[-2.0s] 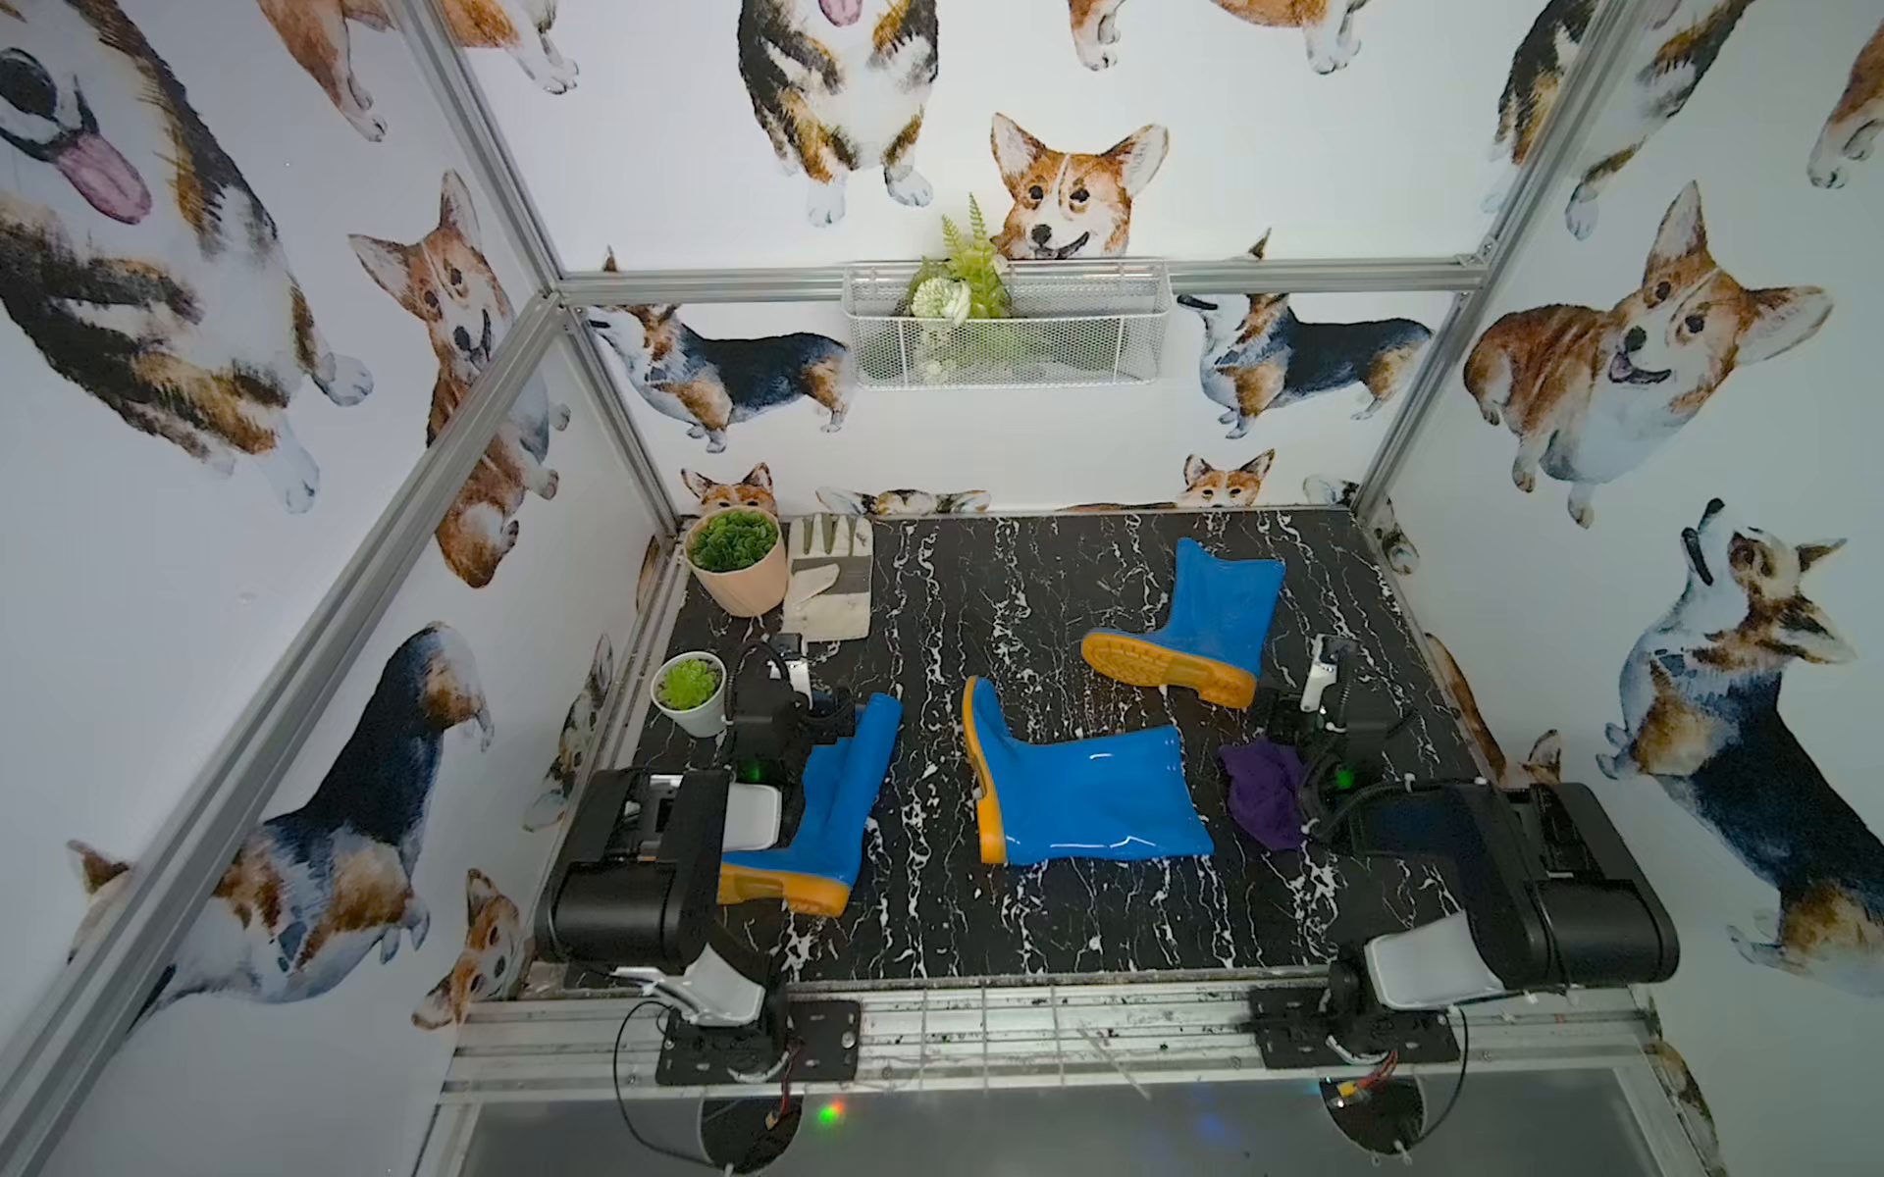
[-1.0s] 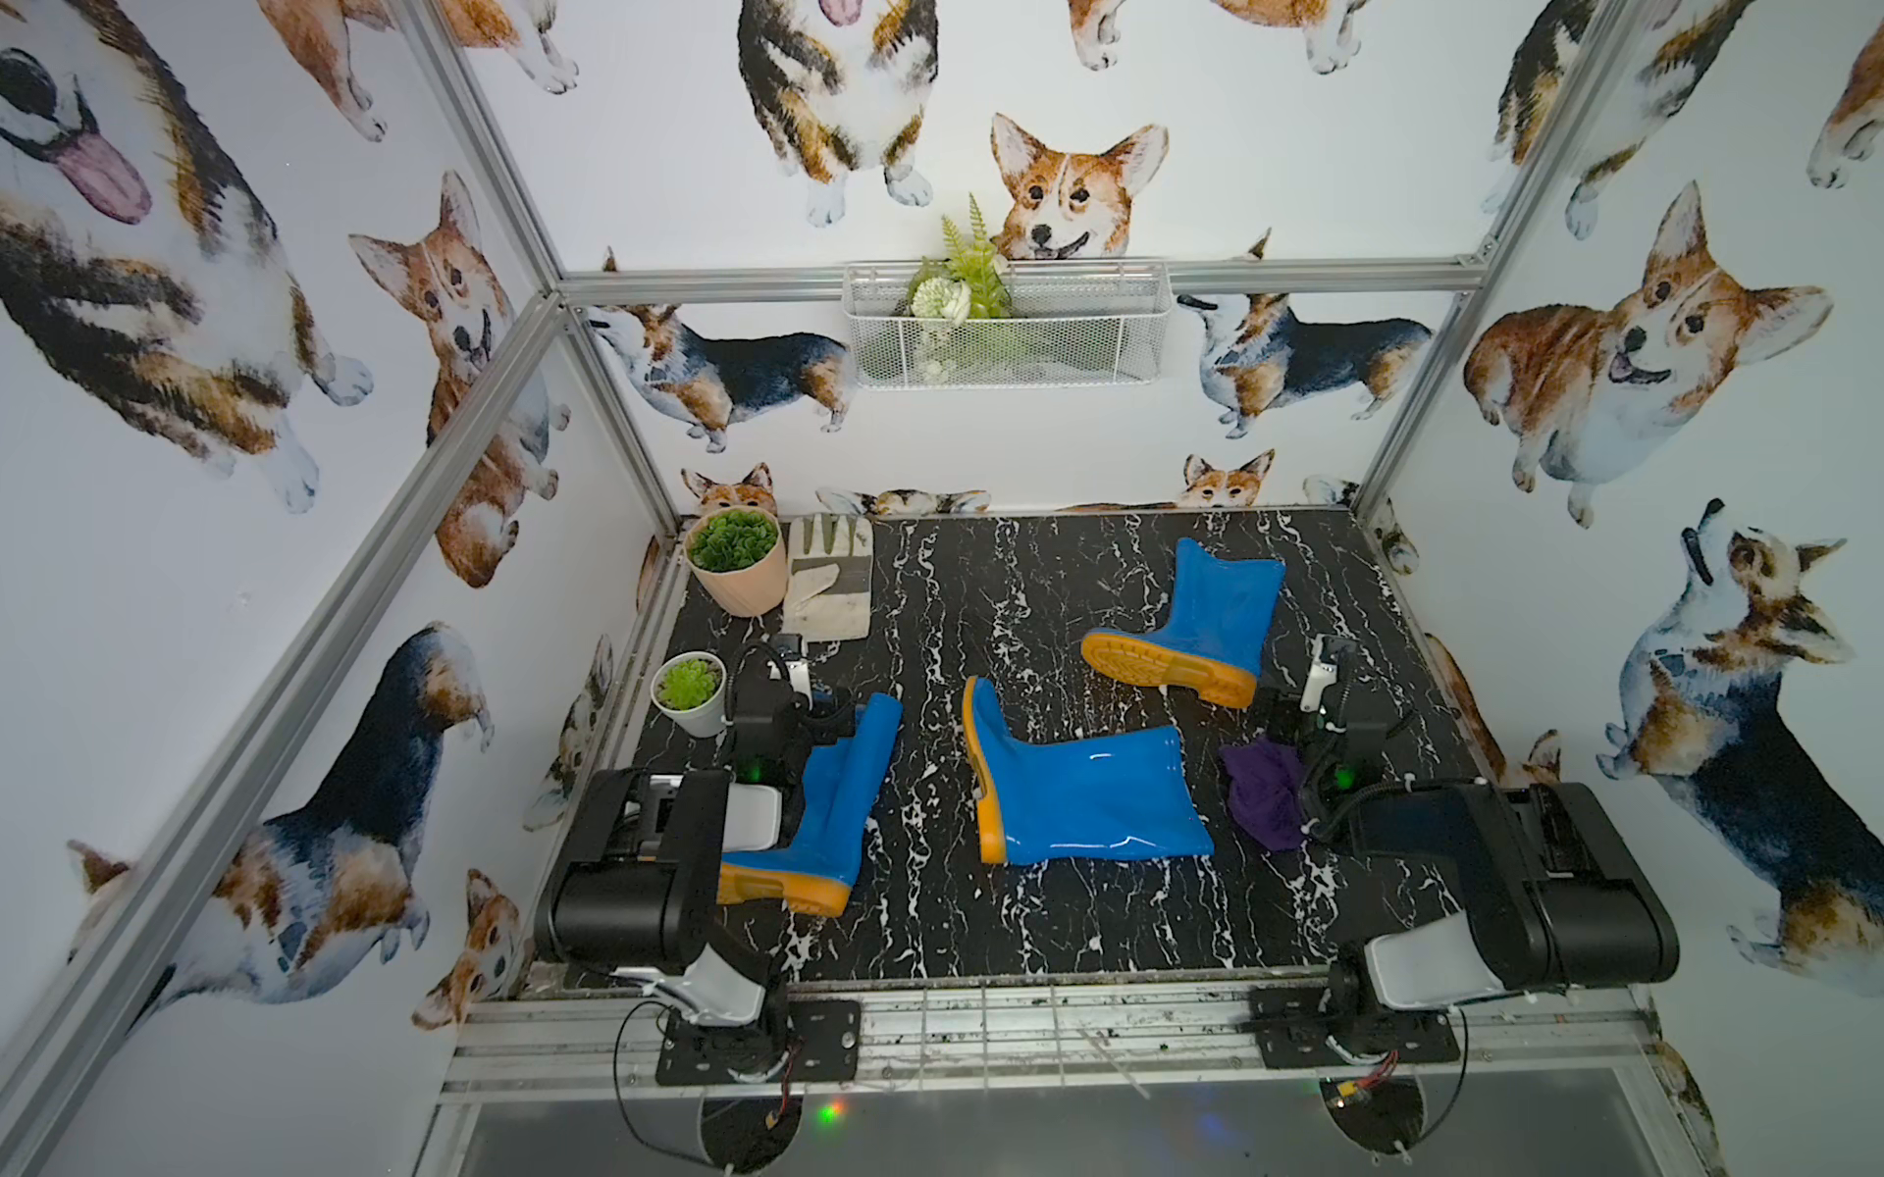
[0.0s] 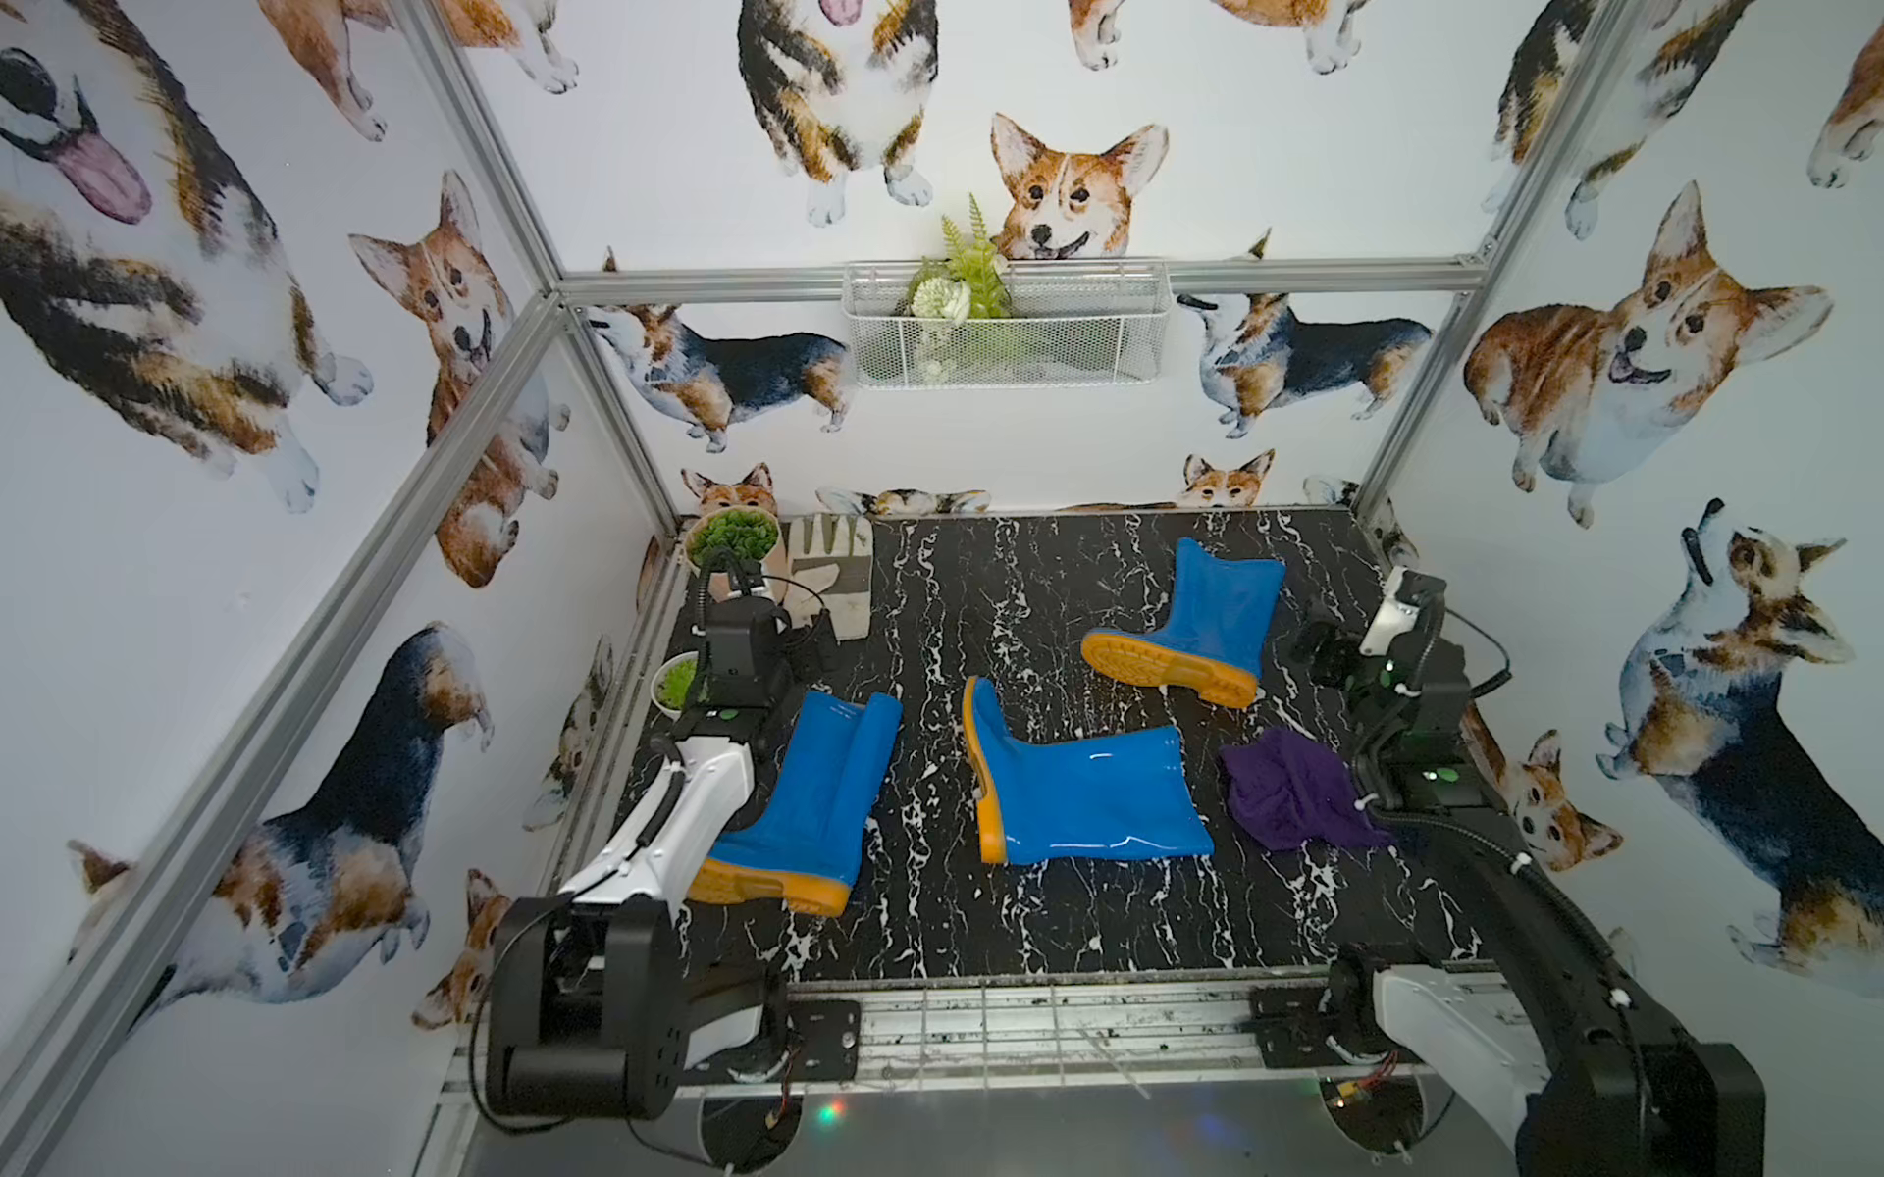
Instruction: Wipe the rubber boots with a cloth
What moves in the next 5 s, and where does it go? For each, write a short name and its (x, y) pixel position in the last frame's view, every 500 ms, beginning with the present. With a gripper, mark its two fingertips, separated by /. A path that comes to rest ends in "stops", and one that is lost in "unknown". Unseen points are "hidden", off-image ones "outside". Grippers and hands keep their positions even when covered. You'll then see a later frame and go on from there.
purple cloth: (1295, 792) (1301, 795) (1299, 797) (1227, 764) (1104, 768) (1095, 774) (1098, 771) (1052, 758) (1033, 752) (1088, 750) (1049, 744)
left gripper: (792, 630)/(827, 627) (924, 728)/(930, 778) (968, 745)/(974, 800) (985, 752)/(991, 806) (989, 753)/(995, 806) (998, 750)/(1004, 803) (1004, 747)/(1010, 800) (989, 768)/(993, 819) stops
right gripper: (1298, 639)/(1325, 665) (1293, 727)/(1313, 764) (1261, 768)/(1310, 799) (1209, 761)/(1231, 773) (1092, 777)/(1113, 786) (1074, 789)/(1101, 797) (1095, 786)/(1113, 794) (1053, 773)/(1069, 782) (1038, 766)/(1053, 775) (1090, 763)/(1105, 772) (1052, 755)/(1066, 764)

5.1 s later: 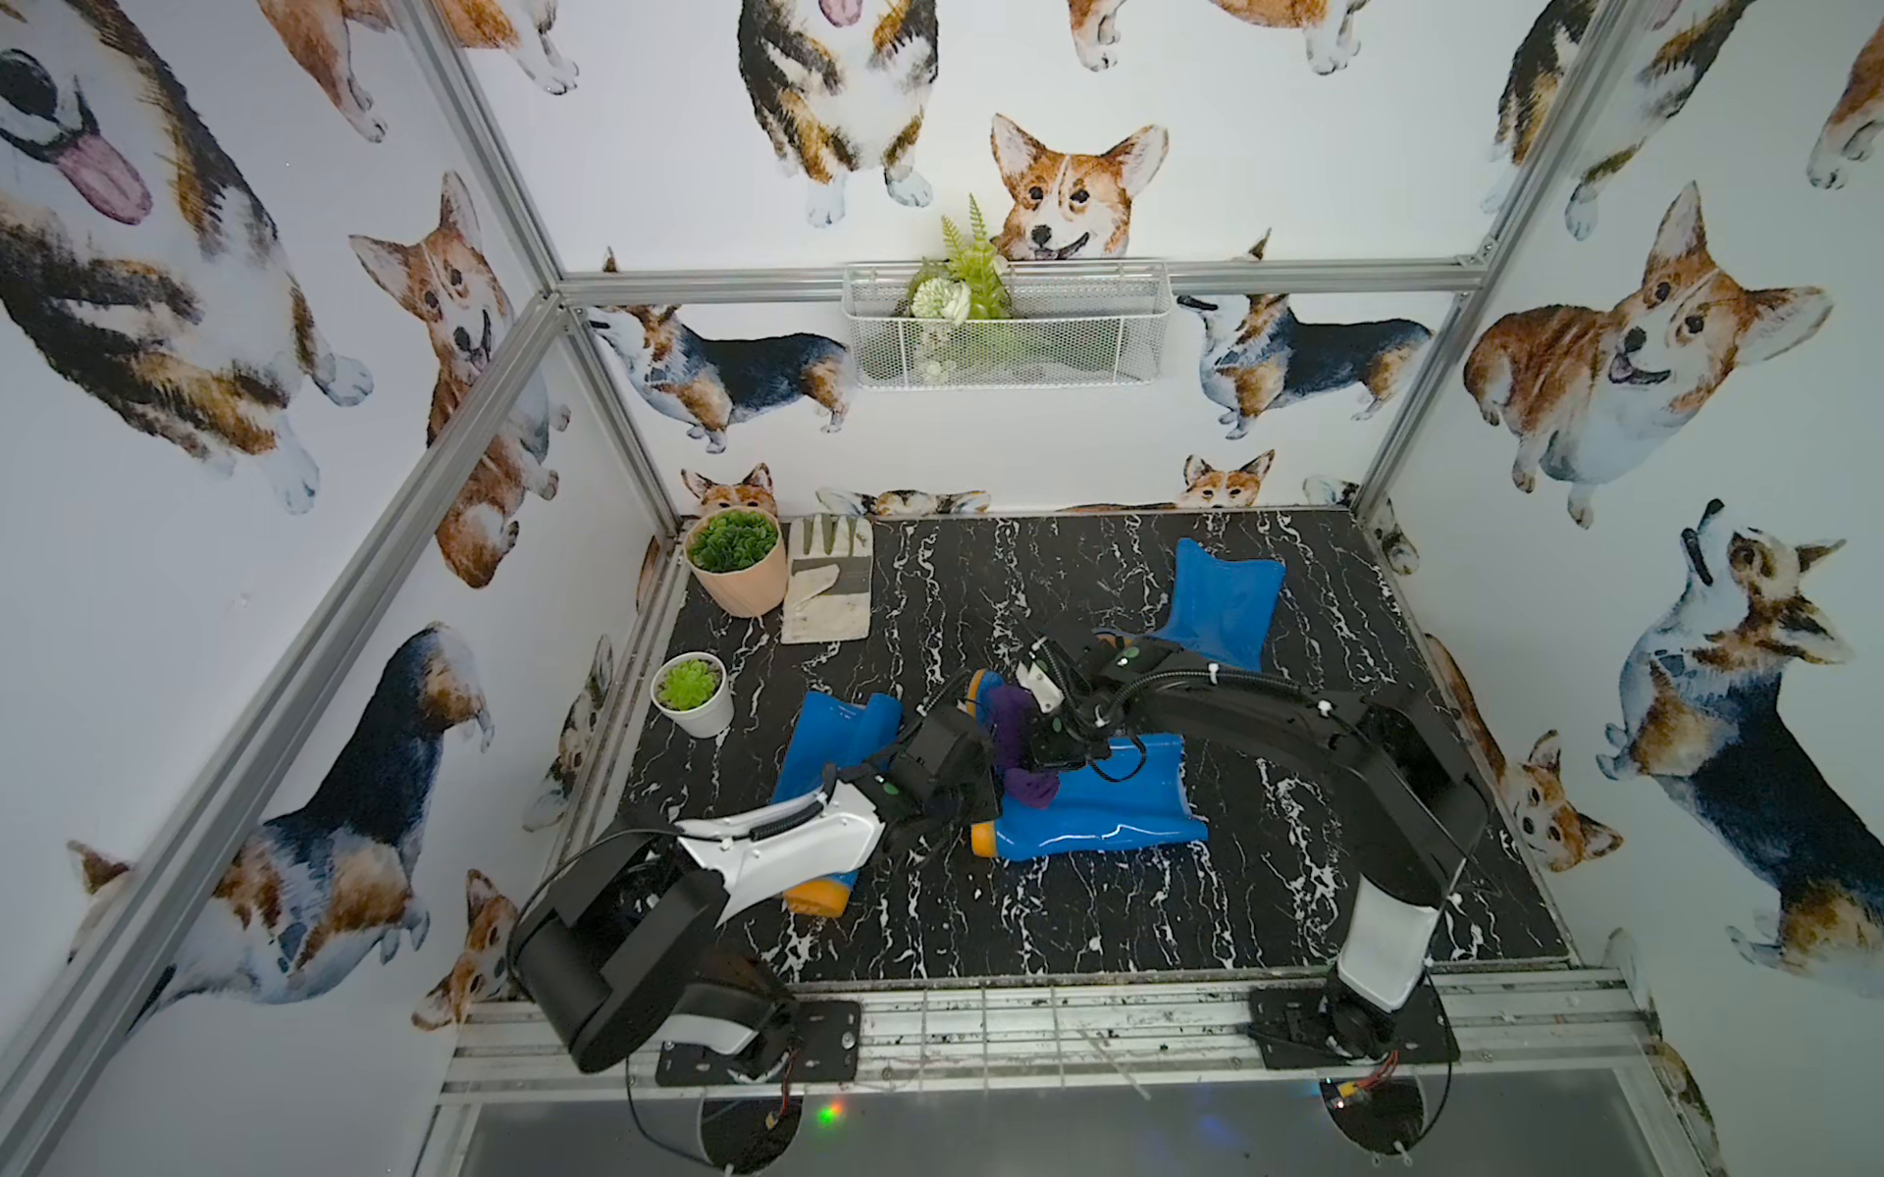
blue rubber boot with orange sole: (1066, 786) (1051, 793) (1051, 789) (1060, 780) (1066, 783) (1066, 783) (1066, 780) (1063, 761) (1054, 739) stops
purple cloth: (1024, 742) (1083, 737) (1020, 755) (1007, 759) (1122, 765) (1095, 780) (1106, 767) (1070, 775) (1092, 774) stops
left gripper: (992, 768)/(992, 818) (972, 778)/(972, 828) (973, 777)/(974, 827) (986, 768)/(989, 818) (989, 771)/(992, 818) (992, 771)/(995, 818) (994, 766)/(997, 813) (985, 744)/(994, 790) (974, 720)/(991, 764) stops
right gripper: (1027, 753)/(1042, 762) (1084, 741)/(1099, 750) (1020, 760)/(1035, 769) (1004, 762)/(1018, 771) (1125, 780)/(1139, 789) (1095, 794)/(1110, 803) (1109, 780)/(1124, 789) (1077, 789)/(1091, 800) (1100, 789)/(1111, 804) stops

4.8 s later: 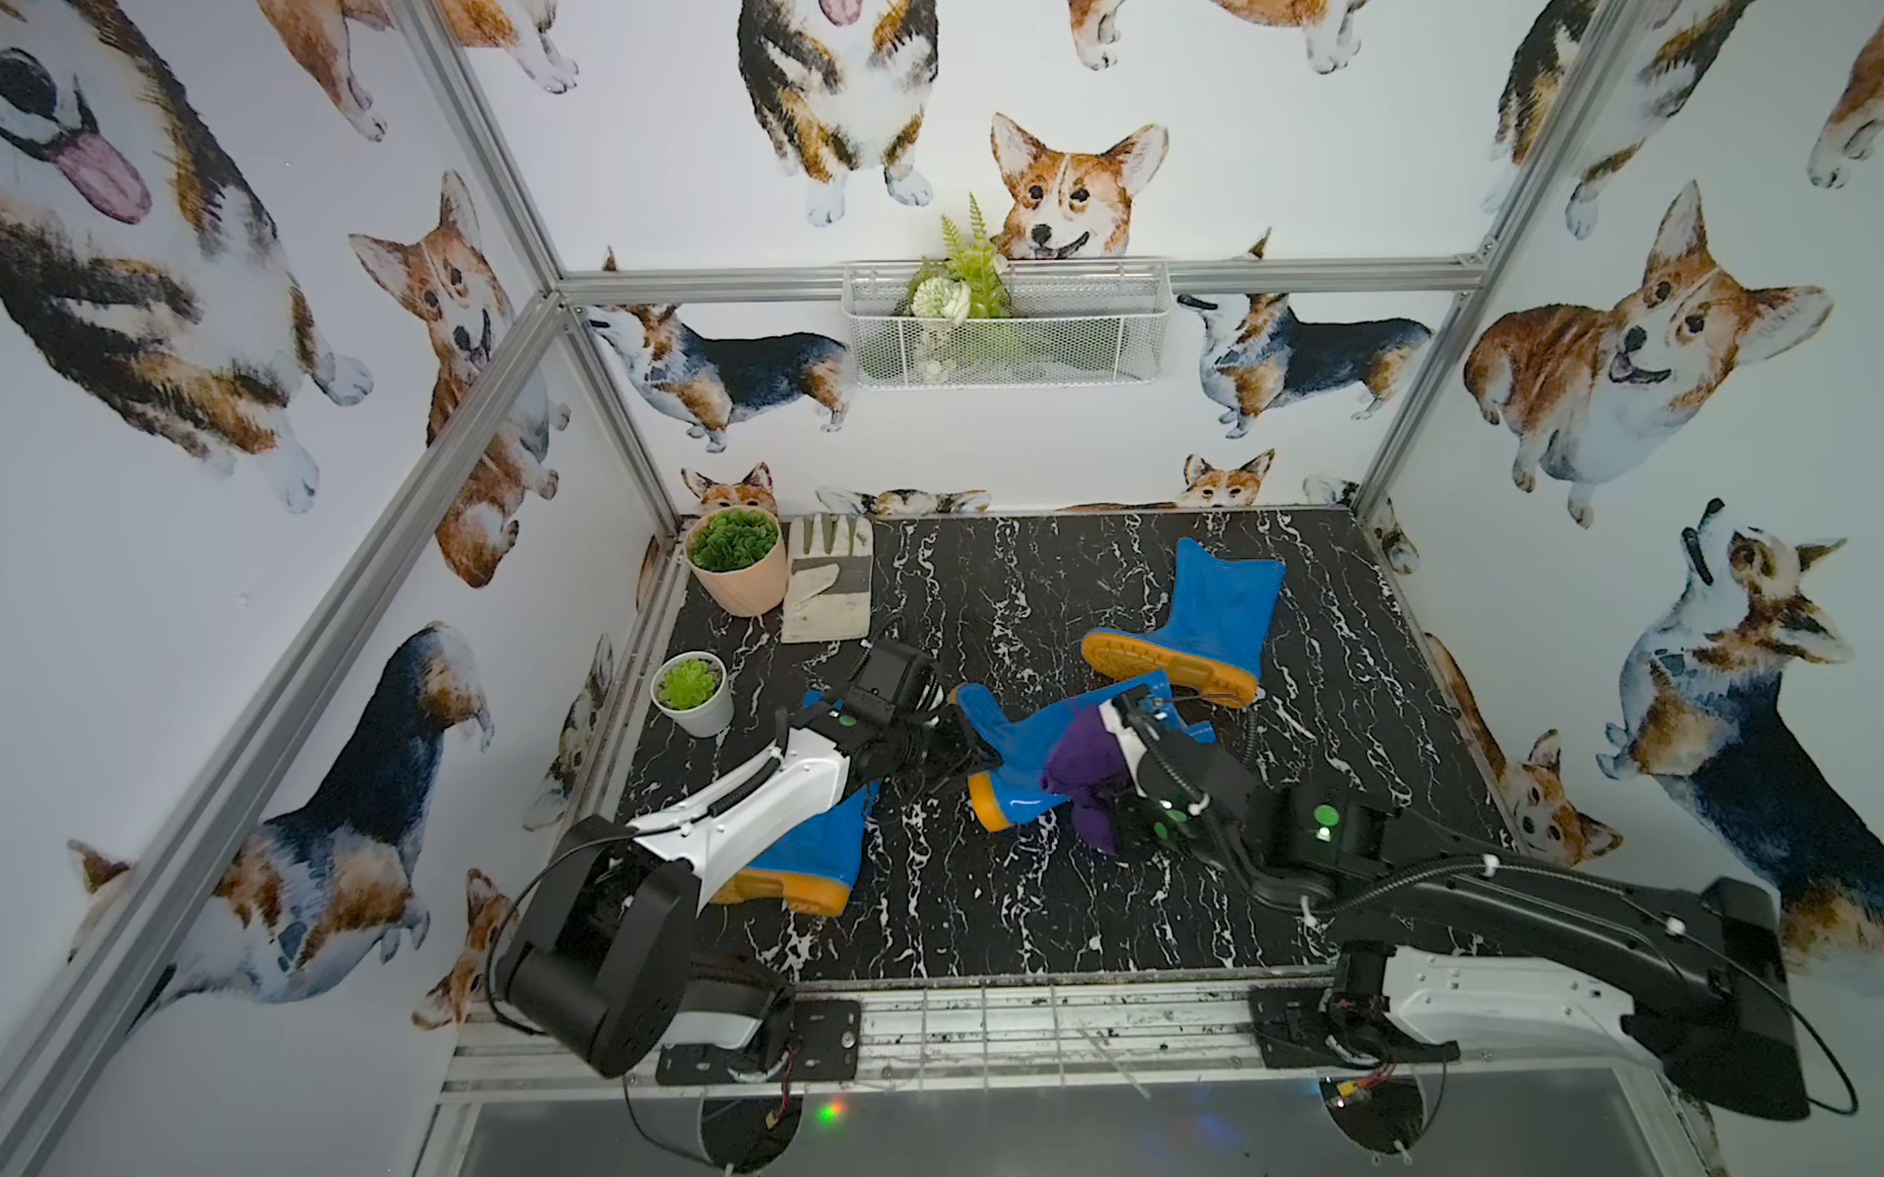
blue rubber boot with orange sole: (1063, 747) (1055, 739) (1048, 731) (1043, 725) (1047, 730) (1050, 766) (1076, 814) (1086, 831) (1086, 821) (1095, 811) (1095, 806)
purple cloth: (1095, 774) (1100, 768) (1106, 761) (1105, 757) (1081, 761) (1182, 764) (1162, 746) (1076, 732) (1060, 734) (1031, 750) (1066, 736)
left gripper: (969, 724)/(989, 765) (965, 719)/(988, 760) (962, 713)/(987, 755) (961, 709)/(987, 750) (966, 709)/(991, 750) (969, 734)/(988, 776) (1002, 756)/(999, 804) (1005, 792)/(993, 842) (996, 809)/(986, 859) (1002, 802)/(996, 852) (1010, 794)/(1001, 844)
right gripper: (1104, 797)/(1116, 812) (1110, 789)/(1121, 804) (1116, 781)/(1126, 795) (1117, 774)/(1126, 789) (1093, 776)/(1104, 791) (1191, 776)/(1202, 791) (1169, 760)/(1180, 775) (1080, 743)/(1094, 754) (1063, 744)/(1077, 753) (1029, 762)/(1044, 770) (1069, 744)/(1083, 753)

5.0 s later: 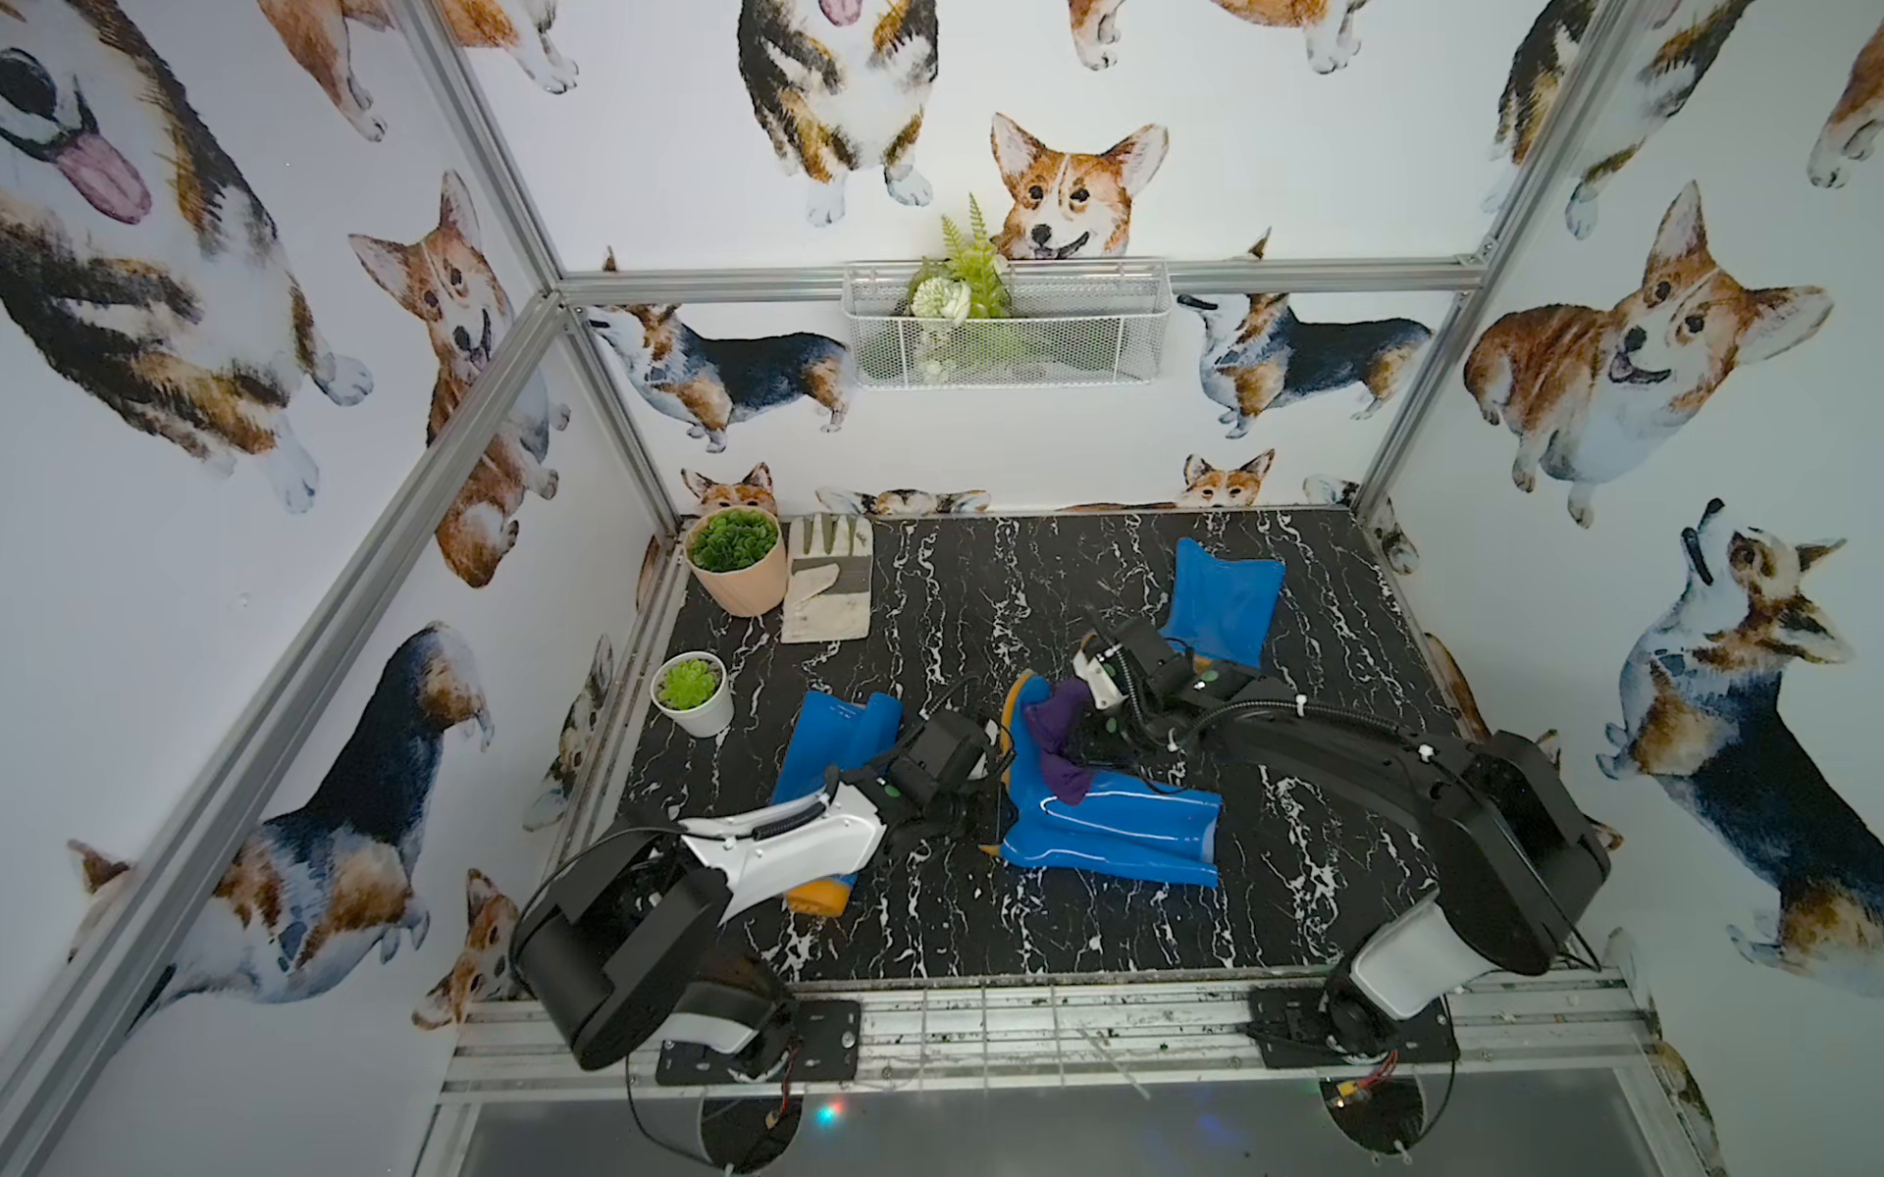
purple cloth: (1066, 736) (1157, 768) (1063, 750) (1120, 726) (1116, 722) (1023, 748) (1053, 701) (1014, 726) (1033, 627) (1030, 727) (1145, 683)
right gripper: (1069, 744)/(1083, 753) (1163, 777)/(1177, 786) (1069, 759)/(1083, 771) (1122, 732)/(1135, 745) (1116, 722)/(1128, 736) (1020, 741)/(1034, 750) (1055, 695)/(1070, 704) (1014, 723)/(1029, 732) (1042, 618)/(1057, 627) (1036, 721)/(1051, 730) (1153, 688)/(1166, 699)

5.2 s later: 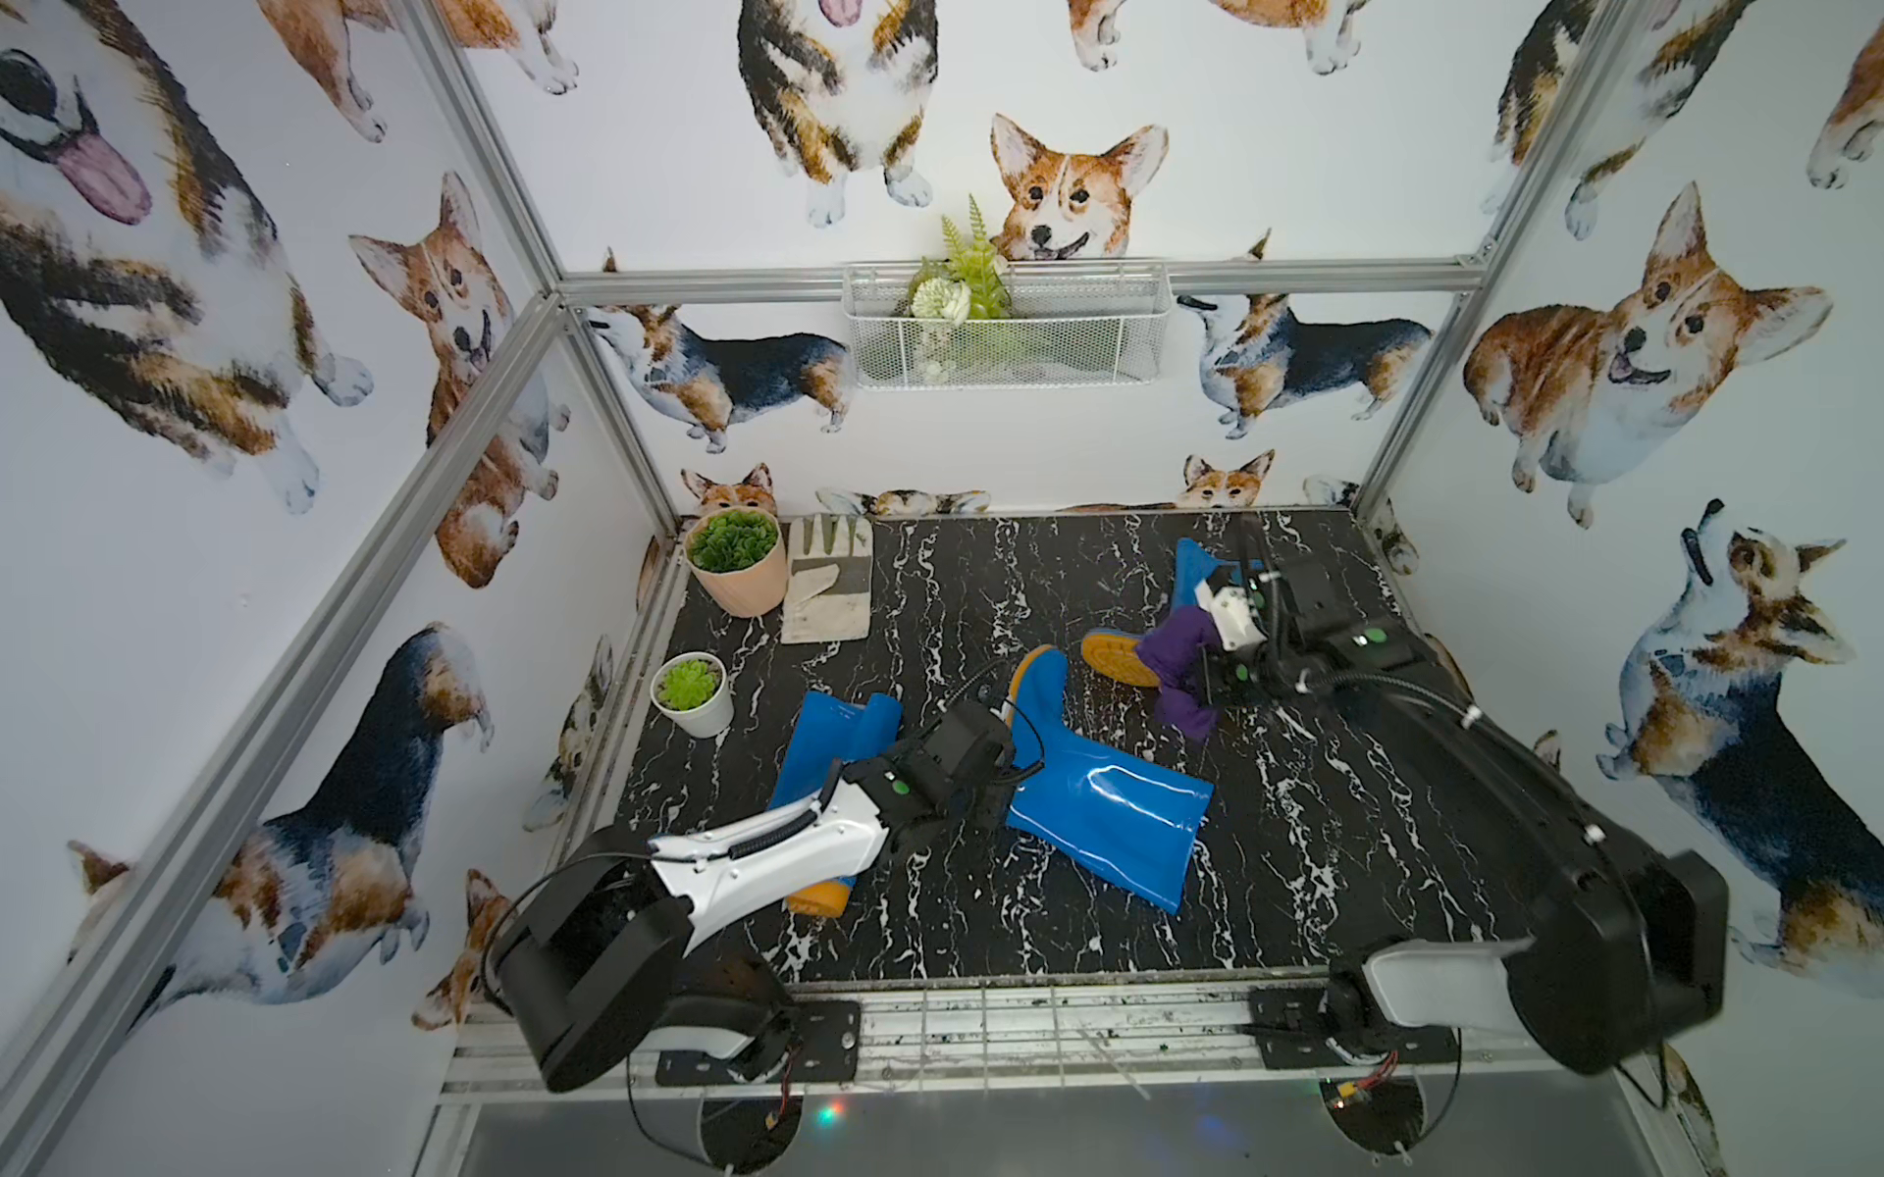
blue rubber boot with orange sole: (1095, 792) (1087, 782) (1072, 767) (1061, 761) (1051, 753) (1057, 752) (1095, 764) (1113, 783) (1055, 829) (1034, 843) (1026, 844)
purple cloth: (1183, 668) (1252, 737) (1252, 752) (1255, 753) (1258, 751) (1266, 748) (1284, 739) (1288, 736) (1238, 754) (1204, 780) (1176, 808)
left gripper: (1018, 756)/(1004, 803) (1147, 811)/(1133, 852) (1250, 854)/(1235, 885) (1243, 846)/(1229, 875) (1220, 826)/(1207, 853) (1206, 800)/(1192, 826) (1213, 762)/(1192, 789) (1184, 741)/(1158, 770) (1009, 783)/(990, 827) (955, 799)/(937, 845) (945, 805)/(927, 849)
right gripper: (1192, 677)/(1204, 689) (1254, 745)/(1266, 757) (1255, 759)/(1267, 770) (1258, 762)/(1269, 774) (1261, 760)/(1273, 772) (1269, 759)/(1281, 770) (1287, 757)/(1299, 769) (1291, 758)/(1303, 770) (1243, 768)/(1255, 782) (1210, 791)/(1222, 806) (1182, 819)/(1194, 834)

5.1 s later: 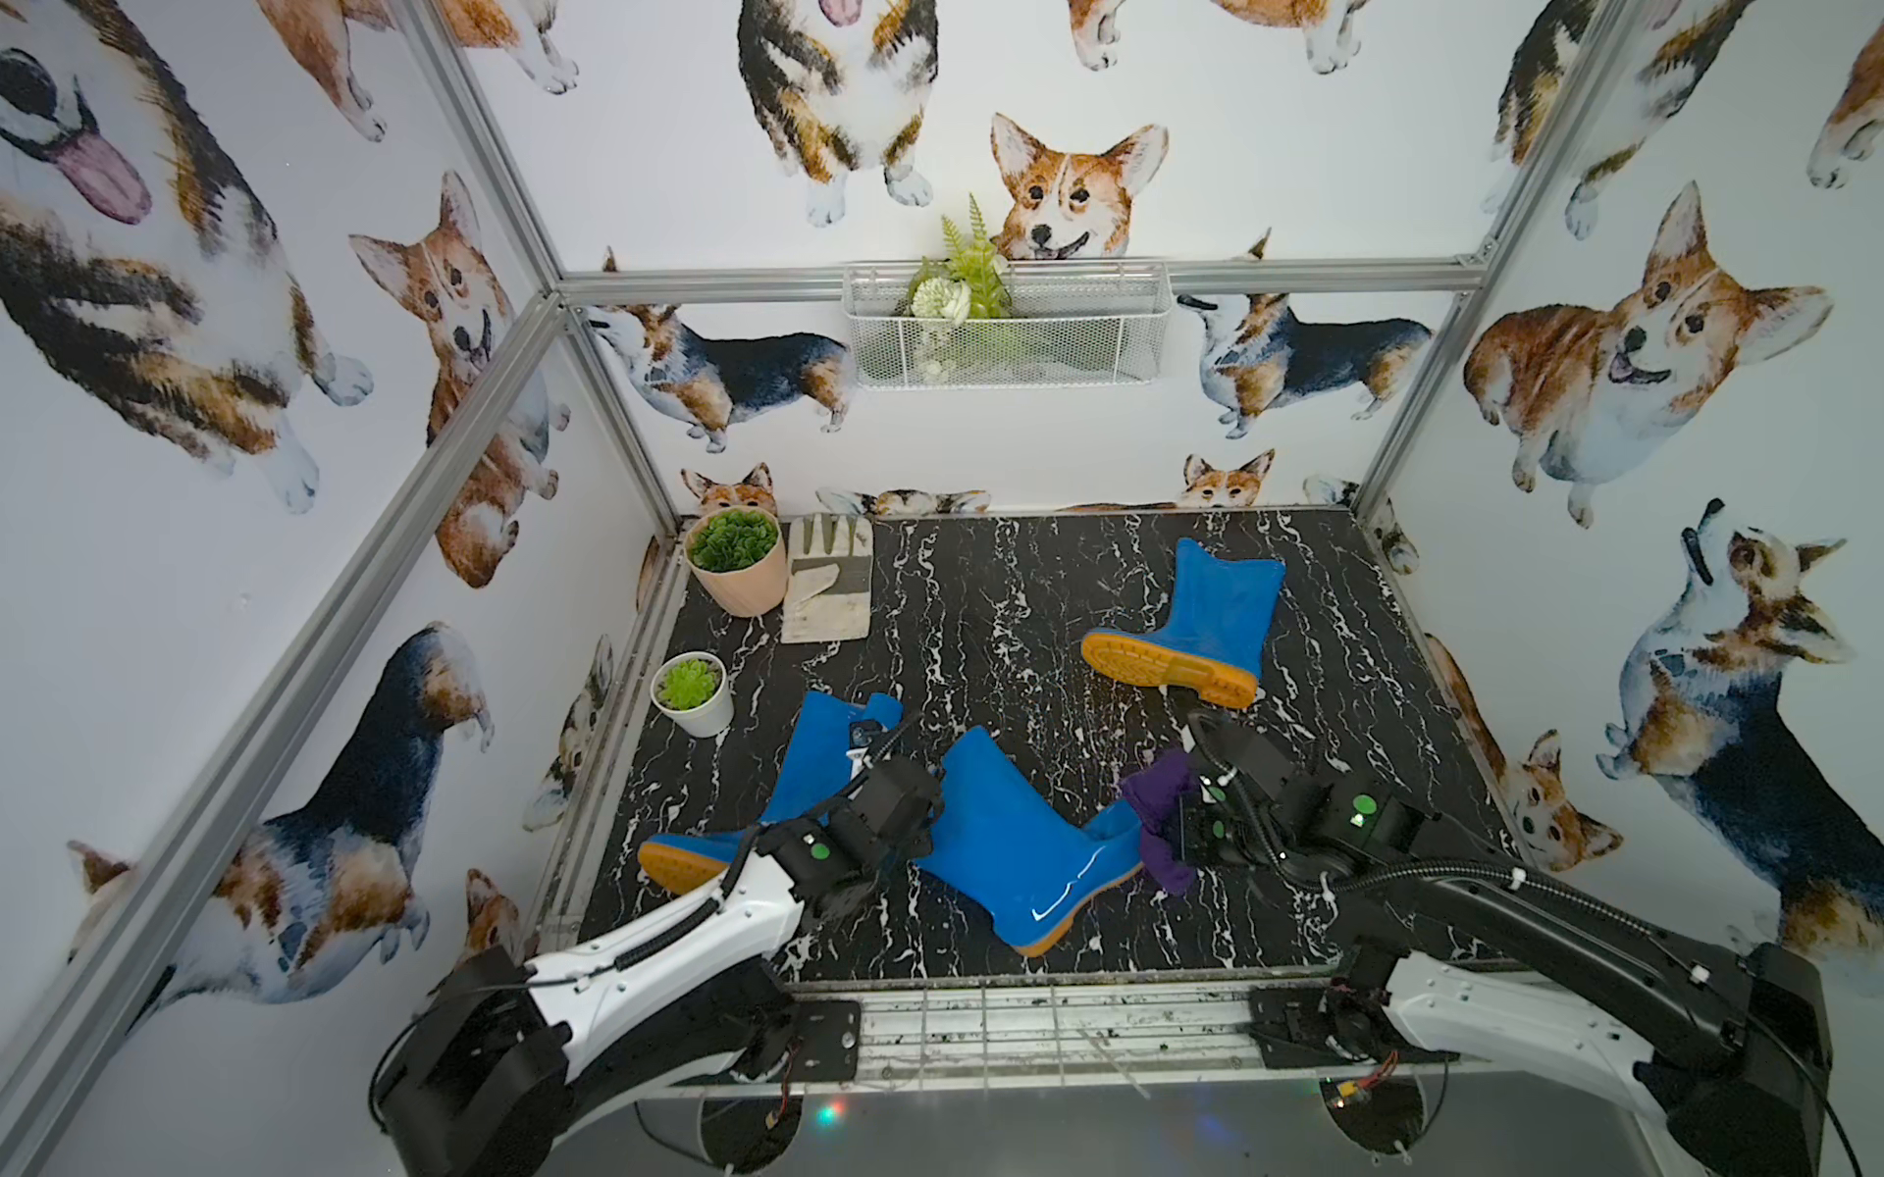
blue rubber boot with orange sole: (1024, 844) (1040, 816) (1053, 787) (1051, 773) (1063, 784) (1076, 794) (1083, 800) (1085, 799) (1086, 798) (1080, 800) (1071, 803)
purple cloth: (1169, 815) (1161, 759) (1155, 706) (1161, 703) (1109, 717) (1056, 730) (1007, 744) (1025, 746) (1059, 745) (1080, 748) (1098, 753)
left gripper: (942, 806)/(924, 850) (959, 780)/(944, 826) (972, 756)/(961, 804) (947, 759)/(939, 806) (955, 771)/(955, 806) (964, 784)/(971, 806) (965, 793)/(976, 808) (967, 798)/(978, 813) (973, 802)/(982, 817) (967, 805)/(975, 819) (957, 806)/(966, 821)
right gripper: (1174, 827)/(1186, 842) (1165, 760)/(1179, 772) (1158, 698)/(1173, 707) (1161, 703)/(1176, 715) (1109, 719)/(1123, 730) (1056, 735)/(1071, 744) (1005, 746)/(1019, 755) (1022, 746)/(1037, 755) (1056, 745)/(1071, 754) (1078, 742)/(1093, 751) (1098, 739)/(1113, 747)

